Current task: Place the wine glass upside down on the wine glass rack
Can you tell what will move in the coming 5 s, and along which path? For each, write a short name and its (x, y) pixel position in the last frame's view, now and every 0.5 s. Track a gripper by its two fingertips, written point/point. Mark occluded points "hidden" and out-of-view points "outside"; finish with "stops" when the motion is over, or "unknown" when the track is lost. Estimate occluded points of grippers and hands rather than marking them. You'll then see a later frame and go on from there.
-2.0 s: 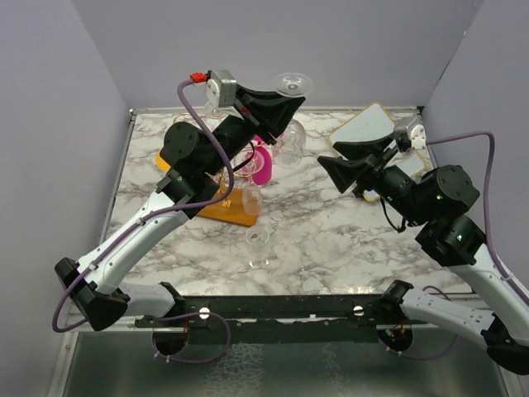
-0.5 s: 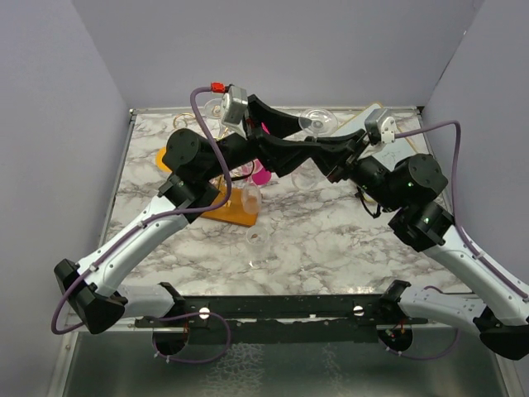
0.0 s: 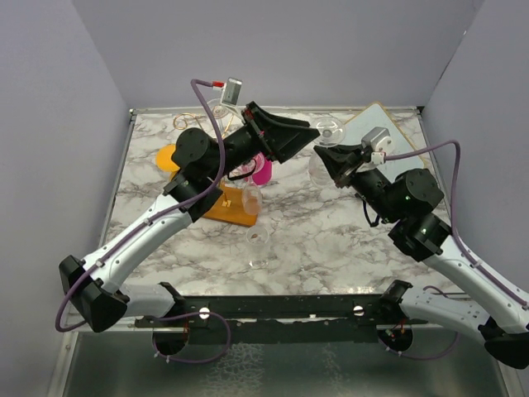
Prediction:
clear wine glass: (324, 155) (321, 155) (317, 155) (317, 126) (313, 82) (262, 22) (194, 40) (158, 93) (163, 130) (174, 139) (183, 134)
robot's left gripper: (309, 122)/(317, 129) (316, 124)/(318, 123) (313, 126)/(313, 126) (313, 100)/(313, 100) (304, 56)/(304, 56) outside (173, 12)/(173, 12) (150, 76)/(150, 76) (155, 111)/(155, 111) (171, 120)/(171, 120) (183, 113)/(183, 113)
robot's right gripper: (317, 144)/(320, 142) (314, 147)/(317, 145) (309, 150)/(314, 145) (311, 155)/(327, 140) (325, 158)/(342, 143) (335, 158)/(352, 144) (329, 158)/(346, 145) (323, 160)/(340, 146) (311, 161)/(326, 148) (308, 162)/(323, 148) (312, 164)/(327, 151)

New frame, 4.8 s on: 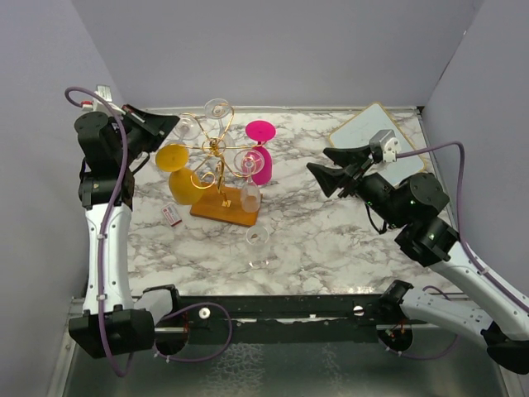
clear wine glass: (181, 137) (186, 131) (186, 124) (180, 122) (176, 128) (180, 135) (187, 139) stops
robot's left gripper: (178, 117)/(178, 117) (184, 108)/(184, 108) (180, 99)/(180, 99) (173, 97)/(173, 96) (171, 103)/(171, 103) (173, 116)/(173, 115) (164, 123)/(172, 112) (137, 107)/(155, 93) (139, 88)/(161, 82) (150, 81)/(171, 79) (154, 81)/(176, 80)
robot's right gripper: (309, 163)/(324, 149) (315, 166)/(331, 154) (316, 168)/(331, 156) (316, 168)/(332, 156) (316, 168)/(331, 156) (314, 169)/(329, 157) (308, 169)/(323, 158) (291, 189)/(302, 176) (271, 233)/(275, 217) (257, 259)/(258, 242) (255, 251)/(255, 245)

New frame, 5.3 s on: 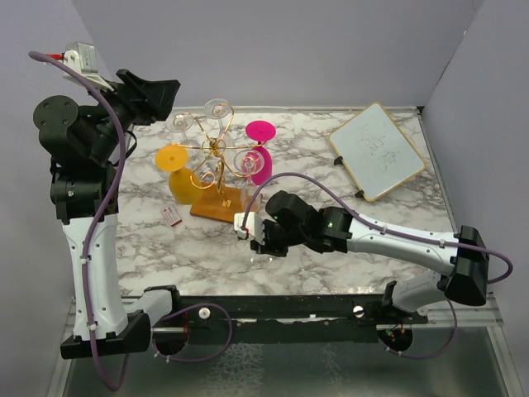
clear wine glass: (260, 246) (259, 244) (269, 231) (305, 187) (330, 143) (333, 130) (324, 124) (313, 120) (300, 117) (289, 120) (284, 123)
robot's left gripper: (155, 81)/(177, 80) (163, 79)/(183, 79) (209, 78)/(223, 77) (266, 98)/(277, 94) (284, 102)/(293, 91) (311, 117)/(321, 104) (315, 104)/(316, 101) (308, 95)/(309, 94) (297, 84)/(298, 84) (294, 100)/(295, 101) (292, 109)/(293, 109)
robot's right gripper: (257, 252)/(257, 247) (257, 247)/(258, 244) (284, 231)/(285, 228) (311, 190)/(313, 188) (326, 154)/(329, 152) (338, 144)/(341, 142) (328, 147)/(331, 145) (317, 168)/(334, 154) (320, 178)/(339, 167) (305, 151)/(327, 141) (295, 130)/(317, 124)

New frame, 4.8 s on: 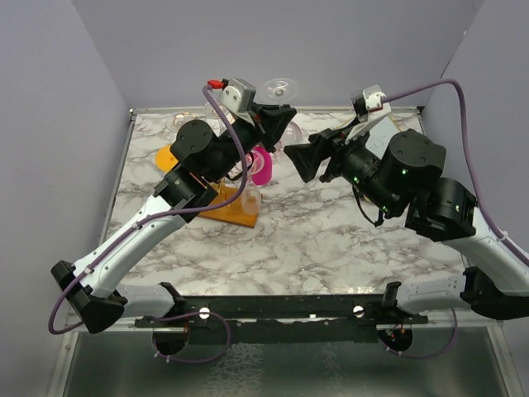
clear wine glass: (286, 122) (282, 123) (287, 134) (290, 141) (296, 147) (307, 169) (322, 183) (318, 188) (303, 198) (294, 202) (276, 205)
robot's left gripper: (293, 107)/(294, 108) (289, 106)/(290, 107) (298, 120)/(299, 121) (303, 129)/(304, 130) (307, 139)/(309, 142) (298, 148)/(310, 169) (283, 152)/(292, 157) (284, 175)/(294, 170) (293, 194)/(298, 191) (293, 194)/(293, 194) (275, 199)/(275, 199)
robot's right gripper: (288, 145)/(312, 135) (297, 126)/(316, 125) (317, 103)/(330, 110) (303, 114)/(308, 117) (307, 130)/(308, 131) (318, 153)/(319, 154) (327, 173)/(328, 174) (326, 181)/(327, 182) (311, 189)/(312, 190) (306, 190)/(307, 192) (319, 180)/(325, 187)

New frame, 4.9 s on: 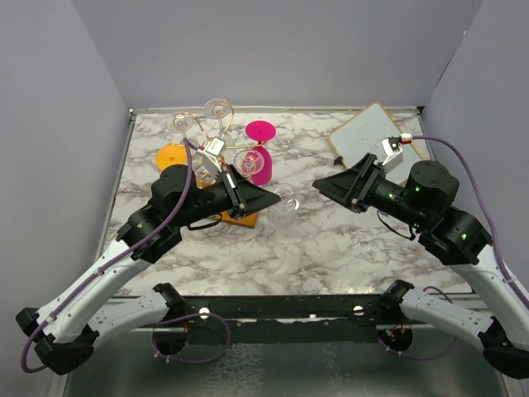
clear wine glass: (283, 206) (243, 200) (223, 180) (212, 174) (199, 178) (201, 186) (208, 189) (211, 191) (212, 193) (213, 197) (212, 199)
robot's left gripper: (280, 198)/(280, 198) (244, 188)/(244, 188) (224, 166)/(224, 165) (211, 161)/(212, 161) (196, 165)/(196, 165) (196, 174)/(196, 174) (207, 178)/(207, 178) (210, 179)/(210, 178) (211, 187)/(213, 182) (215, 195)/(223, 181) (204, 196)/(222, 185)
robot's right gripper: (315, 182)/(321, 188) (325, 180)/(331, 188) (326, 180)/(332, 188) (326, 180)/(332, 187) (325, 180)/(330, 187) (322, 181)/(328, 188) (320, 183)/(326, 190) (321, 184)/(327, 190) (322, 184)/(328, 191) (323, 185)/(328, 192) (332, 186)/(346, 194)

